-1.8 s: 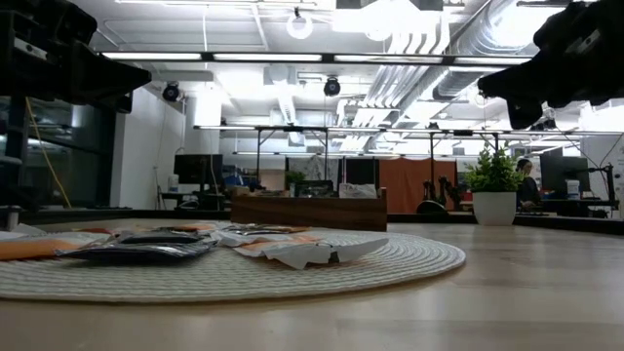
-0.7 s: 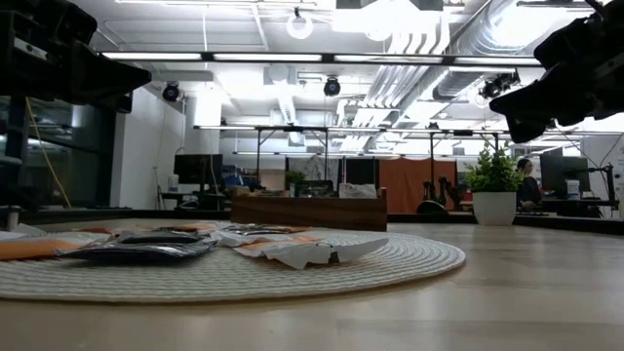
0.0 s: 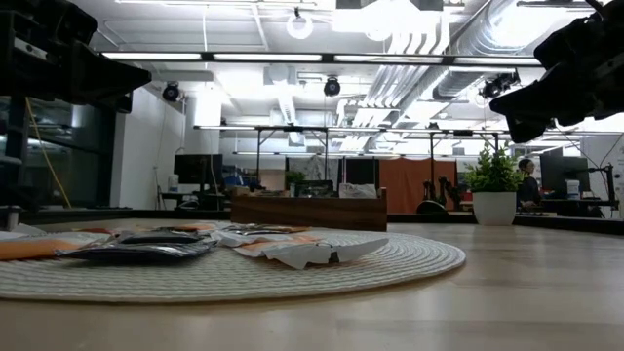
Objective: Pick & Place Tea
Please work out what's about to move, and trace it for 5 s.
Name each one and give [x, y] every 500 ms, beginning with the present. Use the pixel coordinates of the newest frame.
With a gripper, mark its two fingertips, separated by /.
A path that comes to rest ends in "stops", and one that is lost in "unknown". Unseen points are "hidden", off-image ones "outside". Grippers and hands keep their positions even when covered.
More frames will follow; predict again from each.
round white woven placemat: [215, 262] [215, 262] [215, 262] [215, 262] [215, 262] [215, 262] [215, 262] [215, 262] [215, 262] [215, 262] [232, 269]
crinkled white and orange tea packet: [311, 251] [311, 251] [311, 251] [311, 251] [311, 251] [311, 251] [311, 251] [311, 251] [311, 251] [311, 251] [339, 254]
black foil tea packet: [137, 253] [137, 253] [137, 253] [137, 253] [137, 253] [137, 253] [137, 253] [137, 253] [137, 253] [137, 253] [154, 256]
black foil tea packet: [161, 238] [161, 238] [161, 238] [161, 238] [161, 238] [161, 238] [161, 238] [161, 238] [161, 238] [161, 238] [174, 239]
robot's left gripper: [148, 81]/[148, 81] [147, 81]/[147, 81] [147, 80]/[147, 80] [159, 95]/[159, 91] [163, 125]/[170, 105] [105, 181]/[119, 161] [119, 199]/[134, 178] [115, 218]/[134, 199] [133, 221]/[153, 201] [130, 223]/[151, 205] [141, 233]/[162, 214]

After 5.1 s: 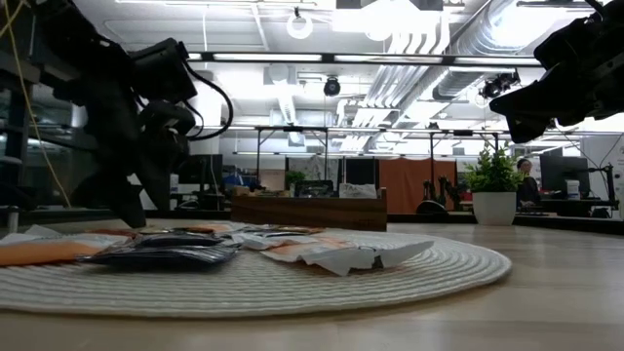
yellow and red tea packet: [113, 232] [113, 232] [113, 232] [119, 233] [119, 233] [119, 233] [119, 233] [120, 233] [123, 233] stops
round white woven placemat: [237, 270] [237, 270] [237, 270] [246, 274] [246, 274] [246, 274] [246, 274] [246, 274] stops
crinkled white and orange tea packet: [346, 255] [346, 255] [346, 255] [362, 256] [362, 256] [362, 256] [362, 256] [363, 257] [368, 257] stops
black foil tea packet: [159, 256] [159, 256] [159, 256] [169, 257] [169, 257] [169, 257] [169, 257] [169, 258] [173, 259] stops
black foil tea packet: [177, 240] [177, 240] [177, 240] [185, 241] [185, 241] [185, 241] [185, 241] [186, 241] [190, 241] [194, 241] [194, 237]
robot's left gripper: [141, 230]/[163, 211] [151, 218]/[171, 200] [144, 225]/[165, 209] [150, 228]/[170, 210] [149, 227]/[169, 208] [156, 226]/[176, 205] [158, 223]/[178, 200] [160, 226]/[180, 205] [162, 233]/[182, 213] [167, 226]/[187, 204] [168, 232]/[187, 213]

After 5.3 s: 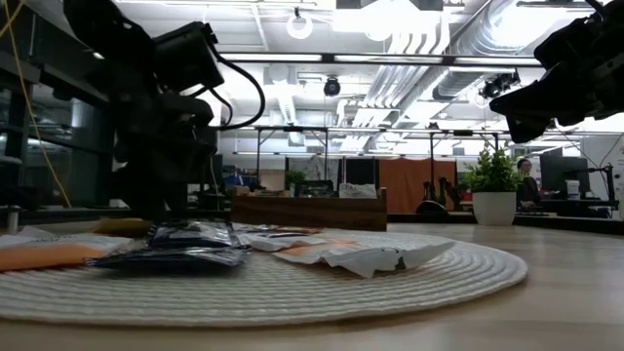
yellow and red tea packet: [125, 227] [127, 224] [135, 228] [153, 230] [155, 230] [144, 232] [135, 233] [134, 233] [134, 233] [141, 232] [142, 232]
round white woven placemat: [245, 276] [227, 267] [236, 268] [255, 269] [260, 270] [250, 269] [243, 269] stops
crinkled white and orange tea packet: [364, 256] [333, 253] [341, 254] [358, 255] [364, 255] [359, 254] stops
black foil tea packet: [169, 258] [153, 254] [160, 254] [176, 255] [182, 255] [177, 255] stops
orange and white tea packet: [58, 253] [51, 248] [56, 248] [69, 248] [73, 248] [67, 249] stops
black foil tea packet: [193, 235] [185, 233] [192, 237] [207, 238] [211, 239] [204, 239] [199, 239] stops
shiny copper tea packet: [289, 231] [281, 230] [288, 230] [303, 231] [306, 231] [296, 230] [288, 230] stops
small orange tea packet: hidden hidden [210, 229] [223, 229] [228, 229] [220, 228] [215, 228] stops
robot's left gripper: [161, 235]/[178, 220] [154, 239]/[169, 231] [154, 251]/[163, 248] [159, 253]/[167, 253] [175, 259]/[175, 259] [166, 237]/[166, 237] [192, 183]/[192, 183] [138, 193]/[138, 188] [141, 205]/[140, 197] [142, 229]/[127, 226] [151, 206]/[146, 210]

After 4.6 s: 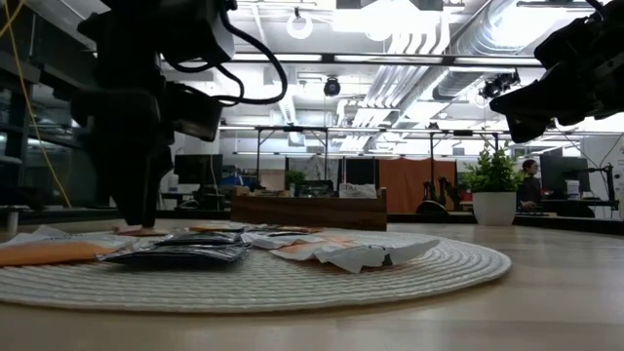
yellow and red tea packet: [142, 232] [142, 232] [142, 232] [142, 232] [142, 232] [142, 232] [142, 232] [142, 223] [138, 207] [128, 199] [118, 186]
round white woven placemat: [243, 269] [243, 269] [243, 269] [243, 269] [245, 270] [249, 271] [254, 272] [249, 268] [231, 259] [212, 252] [187, 246]
crinkled white and orange tea packet: [355, 253] [355, 253] [355, 253] [355, 253] [358, 254] [364, 254] [370, 254] [366, 253] [348, 250] [315, 248] [262, 247]
black foil tea packet: [174, 255] [174, 255] [174, 255] [174, 255] [176, 256] [179, 257] [183, 257] [184, 256] [177, 253] [150, 251] [99, 249]
orange and white tea packet: [62, 250] [62, 250] [62, 250] [62, 250] [64, 250] [66, 251] [68, 251] [70, 250] [66, 248] [46, 245] [14, 242]
black foil tea packet: [199, 239] [199, 239] [199, 239] [199, 239] [201, 239] [204, 239] [207, 240] [207, 239] [198, 238] [179, 236] [147, 234]
small orange tea packet: [215, 228] [215, 228] [215, 228] [215, 228] [216, 228] [218, 228] [221, 228] [226, 220] [229, 205] [224, 203] hidden
robot's left gripper: [146, 225]/[131, 225] [158, 202]/[157, 208] [159, 202]/[167, 208] [158, 201]/[166, 208] [158, 201]/[166, 208] [153, 219]/[162, 229] [154, 233]/[161, 246] [156, 240]/[161, 251] [146, 243]/[148, 249] [139, 242]/[139, 246] [136, 212]/[135, 216]

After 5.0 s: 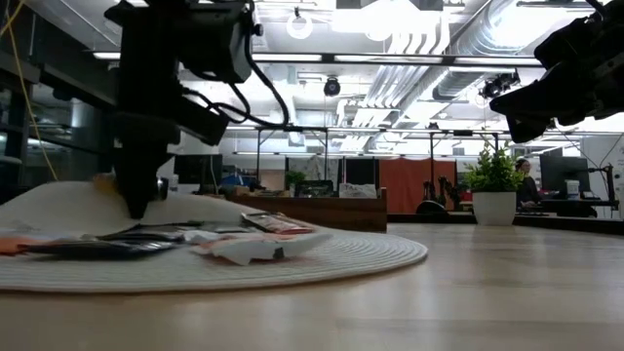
yellow and red tea packet: [118, 186] [123, 165] [123, 161] [132, 159] [185, 149] [221, 142] [235, 138] [283, 132] [270, 168] [268, 172] [268, 175]
round white woven placemat: [187, 246] [181, 237] [182, 237] [191, 239] [232, 243] [281, 265] [284, 271] stops
crinkled white and orange tea packet: [262, 247] [256, 248] [258, 249] [266, 250] [289, 255] [308, 260] stops
black foil tea packet: [99, 249] [94, 248] [92, 249] [99, 249] [139, 247] [160, 251] stops
orange and white tea packet: [14, 242] [18, 235] [16, 235] [23, 234] [62, 232] [86, 239] stops
black foil tea packet: [147, 234] [153, 224] [152, 223] [160, 223] [203, 223] [220, 240] stops
shiny copper tea packet: [278, 223] [289, 223] [291, 223] [303, 224] [363, 227] [411, 237] stops
robot's left gripper: [136, 212]/[135, 216] [141, 192]/[140, 195] [142, 190]/[141, 192] [151, 189]/[150, 192] [205, 171]/[208, 172] [250, 158]/[255, 157] [257, 154]/[264, 154] [292, 140]/[304, 138] [272, 170]/[283, 171] [269, 174]/[280, 174] [268, 183]/[280, 184]

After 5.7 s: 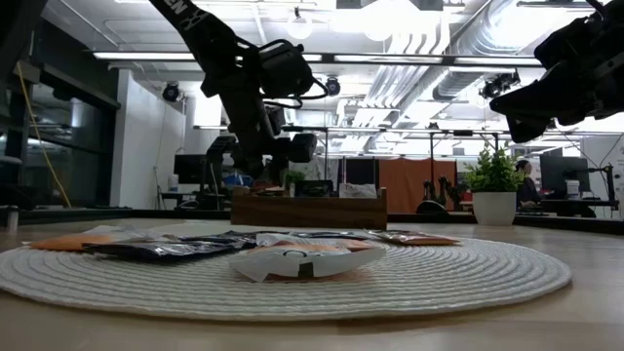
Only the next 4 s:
robot's left gripper: [268, 182]/[280, 183] [262, 181]/[285, 182] [258, 180]/[290, 183] [254, 178]/[289, 182] [244, 154]/[277, 157] [199, 177]/[237, 159] [157, 211]/[202, 189] [172, 227]/[217, 202] [184, 231]/[228, 205]

